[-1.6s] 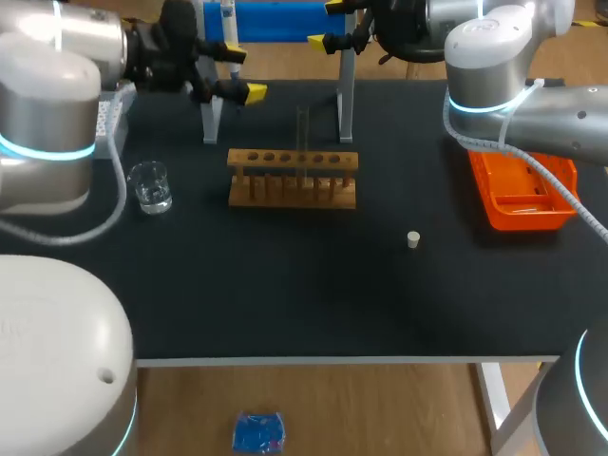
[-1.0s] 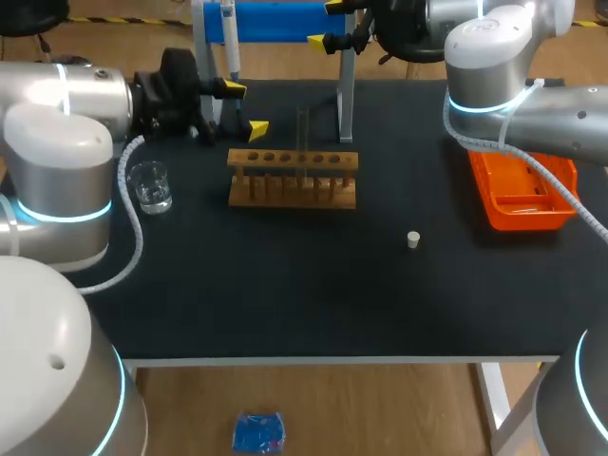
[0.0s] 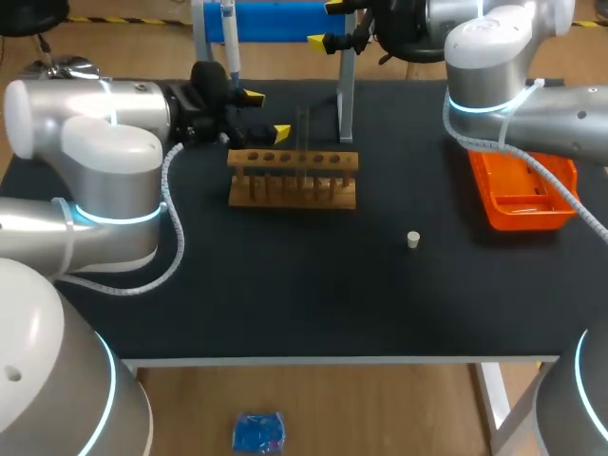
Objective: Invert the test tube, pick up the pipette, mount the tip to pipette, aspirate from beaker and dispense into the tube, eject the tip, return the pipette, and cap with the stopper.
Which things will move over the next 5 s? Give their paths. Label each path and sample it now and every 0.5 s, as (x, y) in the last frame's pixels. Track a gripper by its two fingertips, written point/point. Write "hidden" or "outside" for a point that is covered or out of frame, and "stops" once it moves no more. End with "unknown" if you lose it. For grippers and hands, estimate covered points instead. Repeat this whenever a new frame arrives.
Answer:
robot's right gripper: (307, 40)/(322, 11) (307, 40)/(322, 11) (307, 40)/(322, 11) (324, 52)/(338, 23) (376, 93)/(385, 58) (449, 144)/(453, 106) (480, 187)/(482, 149) (457, 222)/(462, 185) (439, 243)/(445, 207) (420, 253)/(426, 219) (413, 246)/(417, 224)

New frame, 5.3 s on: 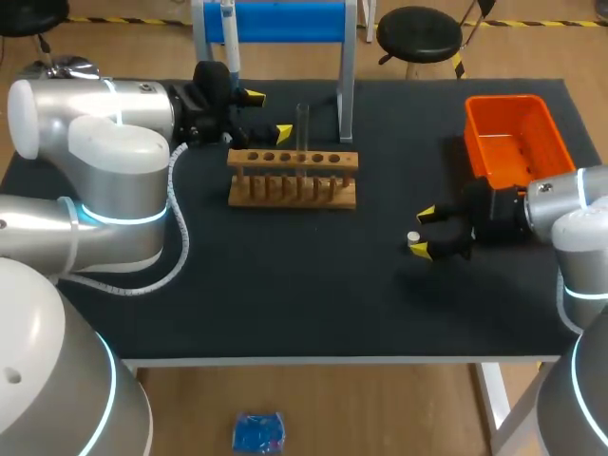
small white stopper: (413, 239) (413, 239) (413, 239) (413, 239) (413, 239) (413, 239) (413, 235) (409, 212) (394, 171) (363, 128) (333, 100)
robot's right gripper: (410, 249)/(415, 223) (407, 250)/(412, 226) (404, 250)/(410, 226) (403, 246)/(408, 228) (402, 245)/(406, 230) (403, 240)/(405, 234) (403, 239)/(405, 233) (400, 215)/(402, 208) (385, 172)/(387, 164) (351, 125)/(353, 118) (318, 93)/(320, 86)

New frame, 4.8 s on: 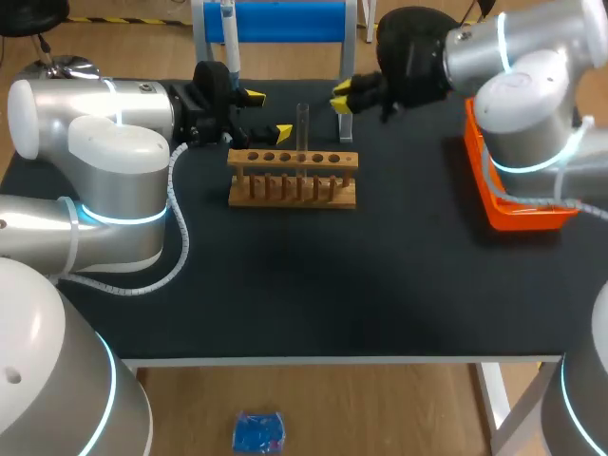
small white stopper: (341, 104) (321, 95) (308, 93) (304, 98) (302, 101) (301, 100) (300, 99) (300, 100) (300, 101) (301, 105) (301, 107)
robot's right gripper: (330, 104)/(331, 97) (308, 91)/(310, 84) (296, 91)/(298, 84) (293, 99)/(295, 92) (292, 102)/(293, 95) (290, 101)/(292, 95) (289, 98)/(291, 92) (288, 99)/(290, 93) (289, 102)/(290, 96) (290, 105)/(291, 98) (290, 108)/(291, 101)

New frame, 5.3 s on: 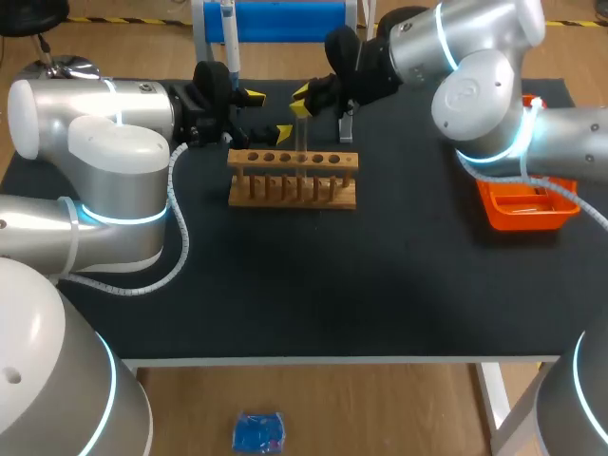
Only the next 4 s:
robot's right gripper: (290, 110)/(292, 103) (289, 113)/(297, 85) (304, 106)/(307, 78) (308, 92)/(307, 87) (304, 92)/(304, 92) (295, 92)/(295, 92) (294, 99)/(294, 98) stops

